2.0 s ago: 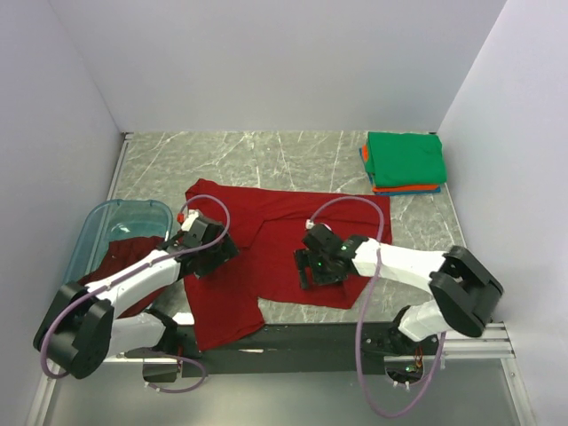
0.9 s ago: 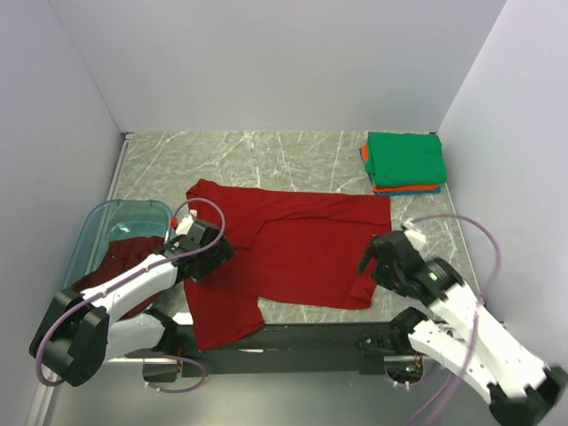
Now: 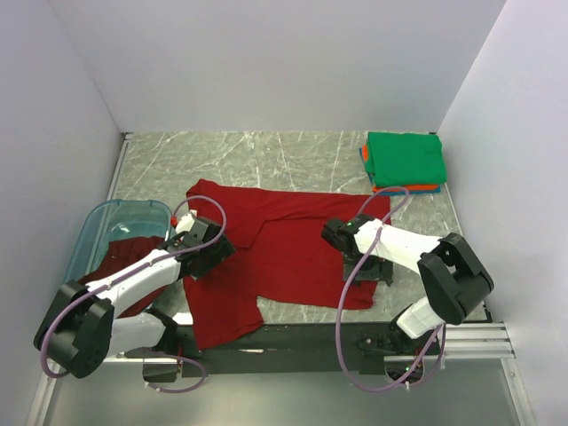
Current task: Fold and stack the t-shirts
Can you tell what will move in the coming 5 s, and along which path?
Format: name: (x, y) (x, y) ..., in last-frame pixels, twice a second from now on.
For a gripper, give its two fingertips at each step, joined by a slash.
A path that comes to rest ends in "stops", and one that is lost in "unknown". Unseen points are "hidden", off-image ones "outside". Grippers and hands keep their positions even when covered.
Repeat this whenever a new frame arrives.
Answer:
robot's left gripper: (207, 269)/(231, 251) (200, 274)/(225, 256) (203, 270)/(228, 253) (218, 320)/(245, 306) (217, 334)/(237, 323) (216, 339)/(227, 332) (216, 342)/(226, 337) (222, 340)/(222, 340) (220, 333)/(220, 333) (221, 327)/(221, 327) (220, 320)/(220, 320)
robot's right gripper: (362, 285)/(391, 285) (381, 286)/(412, 291) (352, 253)/(382, 266) (351, 254)/(380, 266) (350, 258)/(378, 268) (349, 258)/(376, 269) (350, 259)/(377, 271) (352, 266)/(375, 285) (352, 290)/(375, 309) (352, 297)/(372, 315) (362, 300)/(363, 301)

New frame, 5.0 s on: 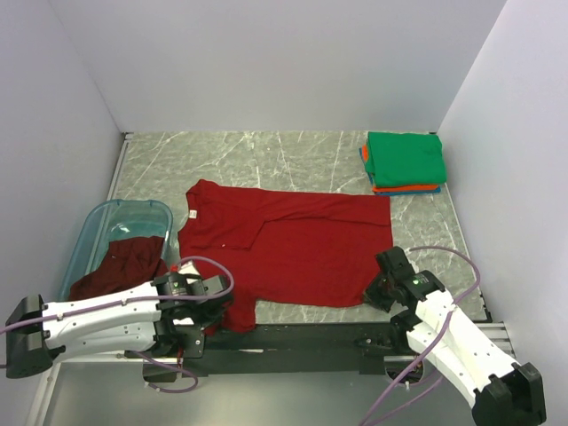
red t-shirt: (280, 252) (280, 245) (282, 236) (284, 229) (284, 226) stops
robot's left gripper: (220, 318)/(220, 318) (222, 283)/(222, 283) (226, 248)/(226, 248) (225, 225)/(225, 225) (224, 209)/(224, 209) (218, 198)/(238, 186) (211, 211)/(235, 195) (227, 229)/(241, 219) (241, 209)/(241, 209) (238, 202)/(251, 196) (223, 208)/(248, 195)
robot's right gripper: (362, 300)/(362, 300) (362, 279)/(362, 279) (359, 258)/(359, 258) (362, 240)/(362, 240) (361, 232)/(361, 232) (353, 215)/(369, 224) (355, 218)/(377, 228) (353, 234)/(373, 243) (354, 235)/(374, 244) (356, 233)/(377, 243) (359, 234)/(379, 243)

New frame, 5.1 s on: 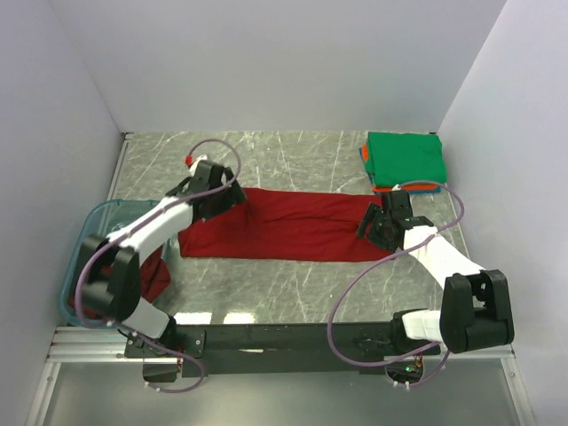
robot's left gripper: (219, 213)/(243, 199) (213, 239)/(237, 224) (212, 240)/(234, 224) (225, 223)/(247, 208) (234, 201)/(256, 187) (253, 180)/(274, 166) (275, 169)/(293, 153) (283, 155)/(299, 140) (292, 138)/(315, 126) (275, 243)/(304, 239) (249, 303)/(276, 298)
robot's right gripper: (357, 236)/(377, 246) (350, 226)/(369, 238) (367, 171)/(386, 185) (345, 206)/(368, 217) (332, 236)/(356, 245) (289, 301)/(312, 299) (263, 346)/(285, 330) (262, 330)/(287, 312) (308, 265)/(334, 266) (332, 265)/(358, 270) (323, 282)/(351, 285)

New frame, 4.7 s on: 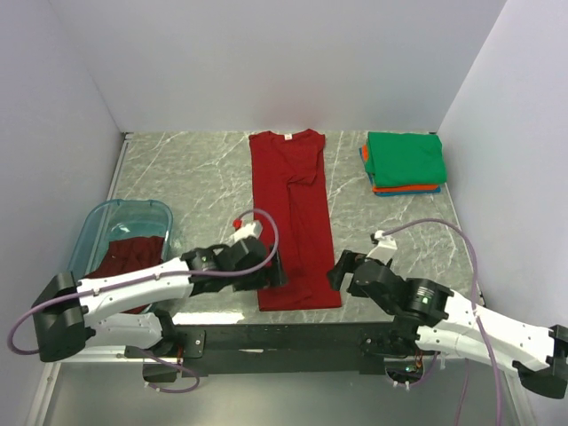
red t-shirt: (293, 223) (293, 223) (293, 223) (293, 223) (291, 225) (290, 227) (288, 212) (288, 200) (288, 195) stops
robot's left gripper: (258, 284)/(286, 280) (247, 306)/(272, 301) (260, 303)/(260, 303) (259, 303)/(259, 303) (254, 306)/(254, 306) (251, 310)/(251, 310) (253, 270)/(253, 270) (250, 226)/(250, 226) (255, 201)/(255, 201) (253, 202)/(253, 202) (244, 199)/(267, 190)
robot's right gripper: (327, 274)/(355, 278) (321, 285)/(348, 288) (321, 289)/(346, 294) (326, 300)/(342, 303) (336, 304)/(336, 304) (332, 308)/(333, 308) (325, 271)/(326, 271) (324, 230)/(325, 230) (322, 210)/(323, 210) (320, 204)/(320, 204) (313, 197)/(327, 202)

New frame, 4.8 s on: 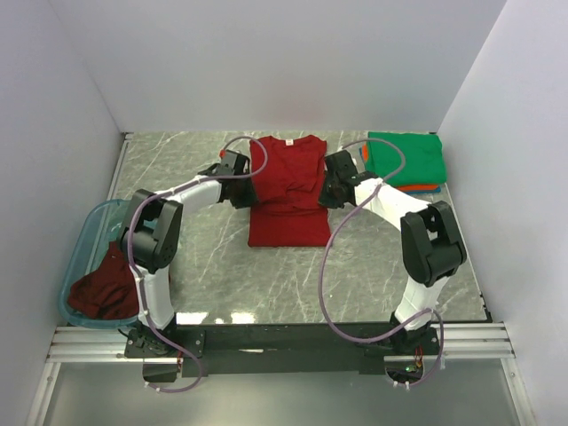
red t-shirt: (288, 193) (288, 193) (288, 193) (288, 193) (288, 193) (288, 193) (288, 193) (287, 195) (288, 211) (288, 233) (289, 246)
robot's left gripper: (251, 204)/(259, 201) (236, 197)/(260, 186) (212, 235)/(234, 223) (203, 244)/(224, 230) (216, 251)/(238, 237) (239, 250)/(251, 243) (251, 246)/(254, 244) (254, 243)/(254, 243) (251, 269)/(251, 269) (238, 271)/(238, 271) (235, 265)/(235, 265)
robot's right gripper: (319, 203)/(321, 204) (308, 198)/(329, 204) (280, 217)/(300, 219) (276, 196)/(296, 199) (287, 174)/(308, 178) (320, 237)/(342, 243) (321, 243)/(337, 248) (325, 247)/(325, 247) (323, 270)/(324, 270) (327, 292)/(327, 292) (331, 295)/(331, 295)

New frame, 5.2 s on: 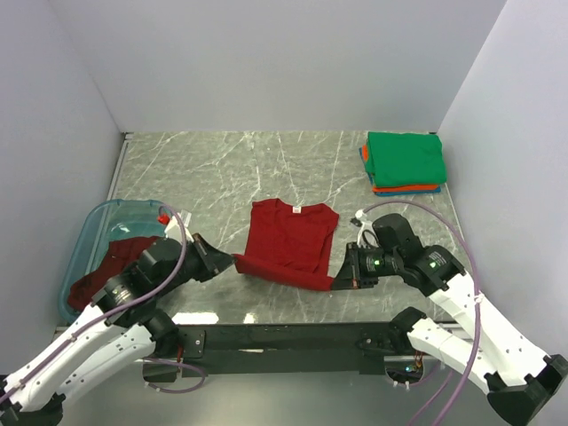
red t-shirt: (289, 244) (288, 242) (288, 240) (288, 236) stops
robot's left gripper: (235, 257)/(235, 257) (239, 232)/(239, 232) (241, 207)/(241, 207) (246, 198)/(246, 198) (252, 196)/(252, 196) (253, 196)/(259, 194) (230, 193)/(256, 182) (193, 235)/(216, 219) (191, 247)/(212, 229) stops
robot's right gripper: (332, 286)/(332, 286) (333, 257)/(333, 257) (334, 229)/(334, 229) (334, 219)/(334, 219) (333, 220)/(334, 220) (329, 209)/(335, 214) (334, 202)/(355, 213) (333, 235)/(356, 244) (318, 243)/(340, 250) (312, 240)/(331, 246) (315, 236)/(323, 238)

